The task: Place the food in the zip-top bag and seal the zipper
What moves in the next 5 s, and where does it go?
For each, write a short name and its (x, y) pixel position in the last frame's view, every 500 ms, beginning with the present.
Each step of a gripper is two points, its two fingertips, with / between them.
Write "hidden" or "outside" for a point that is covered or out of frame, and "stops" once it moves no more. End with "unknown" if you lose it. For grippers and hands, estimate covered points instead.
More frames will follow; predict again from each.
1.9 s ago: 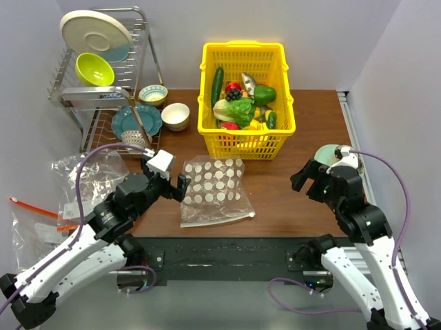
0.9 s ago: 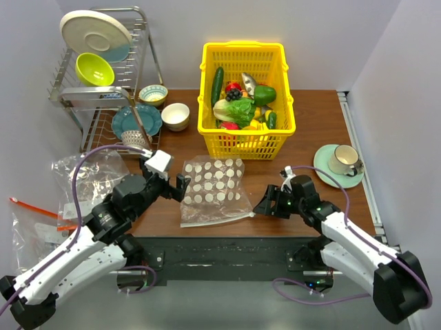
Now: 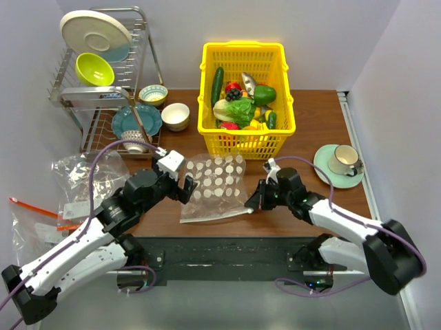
clear zip-top bag with white dots: (214, 188) (229, 176) (231, 174) (232, 173) (232, 173) (229, 174) (235, 181) (236, 185) stops
robot's left gripper: (176, 169)/(196, 183) (204, 179)/(218, 201) (208, 174)/(220, 198) (210, 171)/(221, 195) (213, 176)/(218, 191) (215, 185)/(215, 185) (220, 181)/(220, 181) (225, 183)/(225, 183) (228, 184)/(228, 184) (232, 184)/(232, 184) (223, 182)/(223, 182)
robot's right gripper: (245, 204)/(245, 204) (250, 186)/(250, 186) (251, 183)/(251, 183) (250, 179)/(250, 179) (249, 178)/(249, 178) (244, 170)/(253, 182) (242, 180)/(253, 185) (249, 183)/(259, 181) (240, 181)/(249, 182) (233, 182)/(240, 182) (232, 183)/(232, 183)

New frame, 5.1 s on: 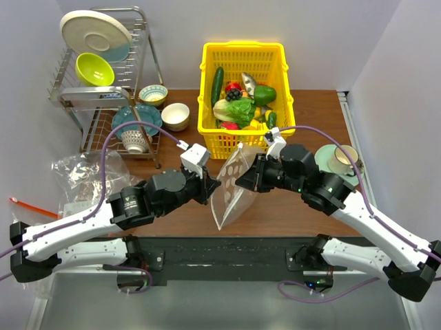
clear zip-top bag with white dots: (238, 186) (245, 191) (256, 190) (225, 193) (170, 199) (173, 203) (176, 202) (179, 203) (188, 205) stops
robot's left gripper: (220, 181)/(220, 181) (221, 182)/(221, 182) (222, 184)/(222, 184) (206, 181)/(206, 181) (174, 180)/(174, 180) (191, 192)/(191, 192) (196, 191)/(196, 191) (195, 191)/(195, 191) (192, 191)/(192, 191) (195, 191)/(195, 191) (195, 190)/(200, 192)
robot's right gripper: (236, 181)/(237, 181) (250, 187)/(251, 187) (248, 178)/(248, 178) (213, 190)/(213, 190) (178, 192)/(179, 192) (206, 203)/(209, 202) (208, 206)/(219, 204) (205, 203)/(213, 202) (226, 209)/(227, 208) (224, 205)/(229, 205) (220, 205)/(221, 205)

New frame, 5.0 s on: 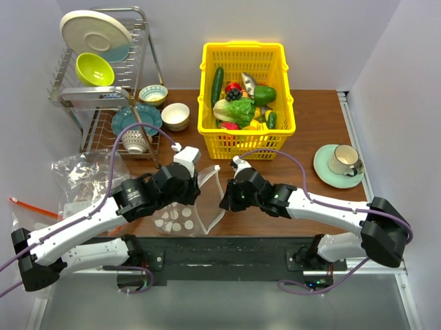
clear zip-top bag with white dots: (187, 204) (189, 202) (189, 202) (187, 200) (194, 198) (198, 196) (201, 195) stops
yellow-orange mango: (248, 131) (248, 131) (248, 131) (248, 131) (248, 131) (248, 131) (248, 131) hidden hidden hidden (240, 137)
robot's left gripper: (196, 190)/(199, 191) (200, 196)/(209, 200) (203, 200)/(203, 200) (195, 198)/(195, 198) (202, 201)/(202, 201) (207, 199)/(207, 199) (209, 197)/(209, 197) (208, 197)/(208, 197) (206, 197)/(206, 197) (204, 198)/(204, 198) (206, 194)/(206, 194)
robot's right gripper: (221, 205)/(221, 205) (218, 204)/(218, 204) (217, 203)/(217, 203) (216, 202)/(224, 202) (236, 156)/(252, 154) (245, 104)/(268, 105) (238, 121)/(262, 120) (237, 138)/(259, 137) (240, 134)/(257, 133) (242, 100)/(259, 99) (242, 155)/(251, 152)

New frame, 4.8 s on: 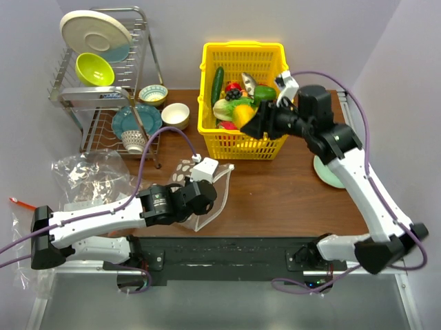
clear zip-top bag with white dots: (199, 194) (205, 193) (207, 193) (206, 196) (201, 195) (190, 187) (179, 179) (179, 177) (187, 179) stops
yellow-orange mango: (244, 117) (235, 162) (228, 188) (205, 202) (187, 208) (180, 200) (172, 192) hidden hidden hidden hidden
bunch of dark grapes: (234, 95) (234, 95) (234, 95) (234, 95) (234, 95) (234, 95) (234, 95) hidden hidden hidden (226, 102)
robot's left gripper: (205, 196)/(205, 196) (210, 193)/(210, 193) (211, 192)/(211, 192) (212, 194)/(212, 194) (203, 192)/(203, 192) (174, 180)/(174, 180) (160, 169)/(160, 169) (184, 178)/(184, 178) (192, 177)/(192, 177) stops
robot's right gripper: (242, 128)/(255, 126) (236, 190)/(243, 187) (232, 198)/(238, 196) (222, 202)/(235, 199) (231, 186)/(246, 182) (230, 121)/(252, 120) (220, 118)/(243, 117) (218, 134)/(239, 134) (220, 132)/(237, 131) (220, 121)/(239, 120) (228, 108)/(245, 107)

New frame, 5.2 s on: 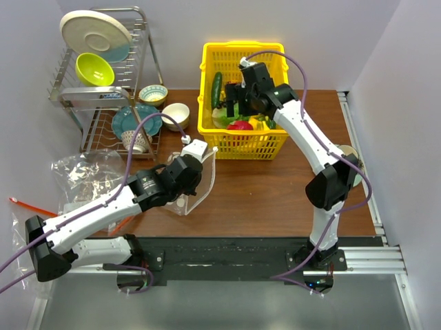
robot's right gripper: (229, 113)/(253, 110) (229, 131)/(251, 127) (230, 138)/(250, 130) (228, 140)/(244, 128) (226, 140)/(239, 128) (233, 127)/(235, 126) (228, 128)/(240, 120) (221, 141)/(233, 127) (222, 141)/(227, 130) (222, 133)/(222, 133) (230, 122)/(230, 121)

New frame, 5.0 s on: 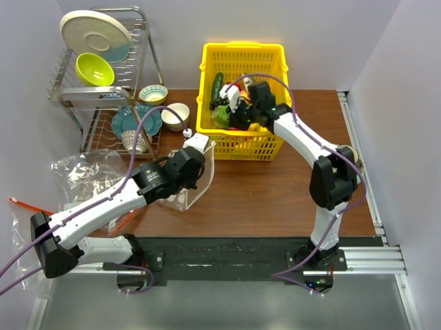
clear zip-top bag with white dots: (188, 178) (189, 178) (189, 178) (189, 178) (189, 178) (189, 178) (190, 178) (192, 177) (202, 179) (217, 187) (223, 192)
yellow-orange mango: hidden hidden hidden hidden hidden hidden hidden hidden (197, 191) (211, 199) (223, 190)
red dragon fruit with green leaves: (236, 131) (236, 131) (236, 131) (236, 131) (236, 131) (238, 126) (246, 115) (252, 104) (243, 121) (243, 138) (238, 157)
robot's left gripper: (192, 174)/(192, 174) (191, 173)/(191, 173) (190, 173)/(190, 173) (190, 174)/(190, 174) (190, 174)/(190, 174) (190, 174)/(190, 174) (189, 174)/(189, 174) (191, 171)/(191, 171) (202, 166)/(202, 166) (220, 165)/(220, 165) (214, 179)/(214, 179)
robot's right gripper: (230, 125)/(230, 125) (230, 114)/(238, 105) (228, 123)/(244, 108) (229, 141)/(242, 127) (228, 140)/(240, 128) (230, 135)/(241, 124) (238, 112)/(252, 101) (246, 97)/(265, 87) (246, 120)/(258, 111) (253, 138)/(257, 129) (246, 155)/(248, 149)

